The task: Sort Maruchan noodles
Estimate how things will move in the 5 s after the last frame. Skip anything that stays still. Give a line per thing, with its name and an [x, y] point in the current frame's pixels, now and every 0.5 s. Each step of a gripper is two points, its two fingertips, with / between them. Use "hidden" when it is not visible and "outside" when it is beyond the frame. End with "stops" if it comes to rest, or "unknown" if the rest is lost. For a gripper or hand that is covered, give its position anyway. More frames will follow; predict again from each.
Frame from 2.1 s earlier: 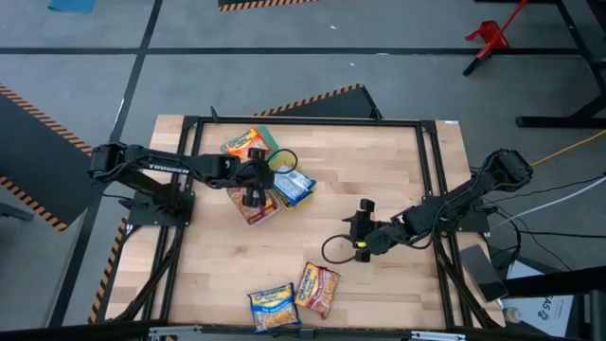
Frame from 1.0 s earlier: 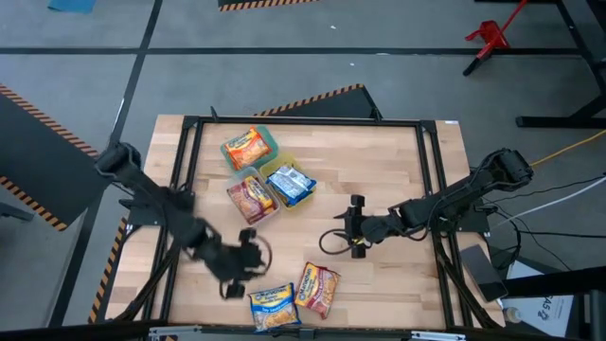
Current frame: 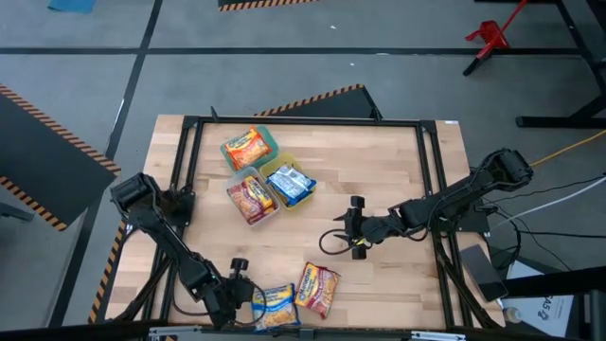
blue and yellow Maruchan noodle packet: [274, 307] [276, 303] [278, 299] [280, 291] [283, 269] [289, 247] [292, 219] [294, 200] [291, 186] stops
robot's left gripper: [252, 292]/[250, 299] [257, 289]/[256, 294] [266, 286]/[266, 286] [271, 267]/[271, 267] [280, 249]/[280, 249] [284, 233]/[284, 233] [286, 216]/[286, 216] [287, 195]/[287, 195] [288, 171]/[288, 171] [282, 153]/[282, 153] [284, 157]/[284, 157]

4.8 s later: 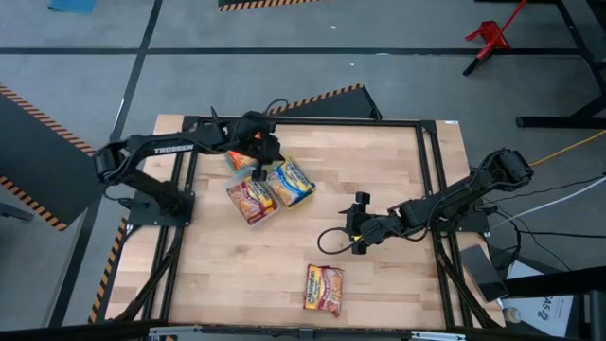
dark red Maruchan noodle packet: [323, 289] [323, 289] [323, 289] [323, 289] [322, 288] [320, 286] [317, 284] [314, 268] [313, 252] stops
robot's left gripper: [285, 160]/[285, 160] [282, 152]/[282, 155] [294, 142]/[294, 150] [301, 196]/[298, 204] [293, 214]/[291, 223] [282, 228]/[281, 236] [285, 231]/[285, 239] [287, 224]/[288, 232] [290, 240]/[292, 247] [289, 253]/[289, 260] [290, 252]/[290, 259]
robot's right gripper: [338, 227]/[339, 213] [338, 228]/[339, 215] [339, 240]/[337, 227] [339, 272]/[334, 259] [327, 262]/[324, 249] [320, 252]/[316, 239] [334, 282]/[327, 270] [312, 245]/[309, 232] stops

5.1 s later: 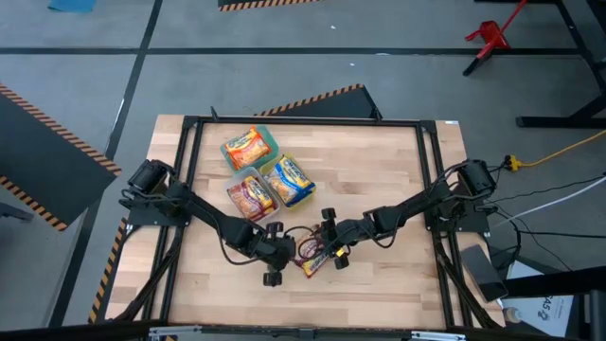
dark red Maruchan noodle packet: [312, 252] [312, 252] [313, 252] [313, 252] [312, 252] [312, 252] [312, 251] [312, 253] [312, 254] [315, 240] [286, 187]
robot's left gripper: [289, 255]/[289, 262] [292, 263]/[292, 270] [302, 245]/[303, 252] [294, 246]/[295, 259] [288, 242]/[289, 260] [292, 243]/[293, 261] [294, 241]/[295, 251] [295, 245]/[295, 245] [297, 245]/[297, 245] [302, 227]/[302, 227] [268, 186]/[268, 186]
robot's right gripper: [314, 249]/[311, 236] [313, 250]/[311, 236] [313, 247]/[311, 234] [314, 245]/[312, 232] [314, 243]/[313, 230] [314, 244]/[313, 231] [314, 244]/[313, 231] [314, 243]/[313, 230] [328, 225]/[328, 211] [337, 211]/[339, 198] [338, 212]/[340, 198]

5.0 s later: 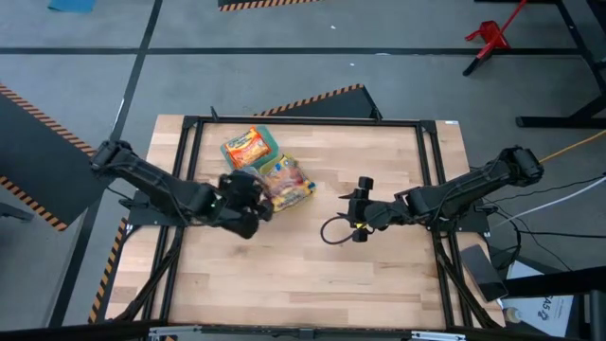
dark red Maruchan noodle packet: [286, 187] [257, 196] [251, 197] [245, 197] [242, 198] [247, 197] [250, 197] stops
robot's left gripper: [268, 186]/[268, 186] [239, 194]/[239, 194] [224, 192]/[224, 192] [220, 182]/[220, 183] [232, 184]/[232, 184] [240, 176]/[240, 176] [248, 175]/[248, 175] [249, 176]/[249, 176] [247, 175]/[245, 177] [249, 161]/[248, 169] [243, 150]/[246, 159]
robot's right gripper: [338, 212]/[340, 198] [338, 213]/[340, 199] [338, 214]/[340, 201] [338, 214]/[340, 200] [337, 212]/[340, 199] [337, 211]/[340, 198] [338, 211]/[340, 198] [339, 210]/[341, 197] [339, 210]/[341, 197] [338, 210]/[341, 197] [344, 192]/[347, 178]

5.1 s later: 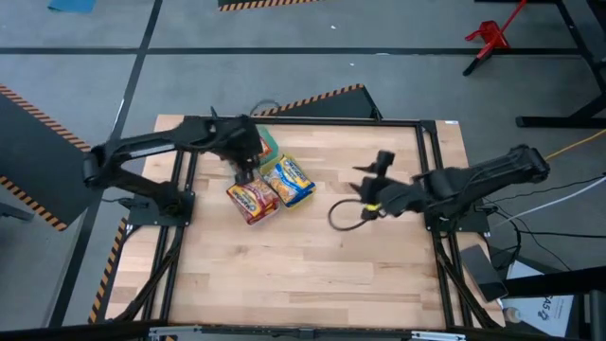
robot's left gripper: [252, 158]/[254, 167] [243, 147]/[242, 159] [251, 177]/[250, 186] [226, 171]/[224, 179] [239, 184]/[238, 192] stops
robot's right gripper: [350, 184]/[354, 170] [390, 160]/[393, 146] [394, 172]/[395, 161] [403, 165]/[405, 155] [384, 181]/[385, 172] [380, 184]/[381, 174] stops

